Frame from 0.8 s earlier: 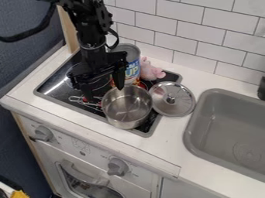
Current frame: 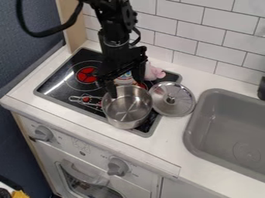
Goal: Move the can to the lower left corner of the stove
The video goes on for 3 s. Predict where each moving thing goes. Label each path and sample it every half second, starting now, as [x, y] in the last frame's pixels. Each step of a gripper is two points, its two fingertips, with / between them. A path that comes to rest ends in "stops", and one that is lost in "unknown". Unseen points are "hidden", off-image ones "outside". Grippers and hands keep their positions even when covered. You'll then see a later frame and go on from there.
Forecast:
blue soup can: [124, 66] [121, 65] [119, 64] [113, 63] [94, 61] [71, 62] [50, 66]
black robot gripper: [114, 98]/[140, 83] [116, 91]/[140, 76] [119, 84]/[139, 70] [117, 78]/[135, 64] [102, 75]/[116, 59] [83, 76]/[94, 59] [64, 79]/[75, 60]

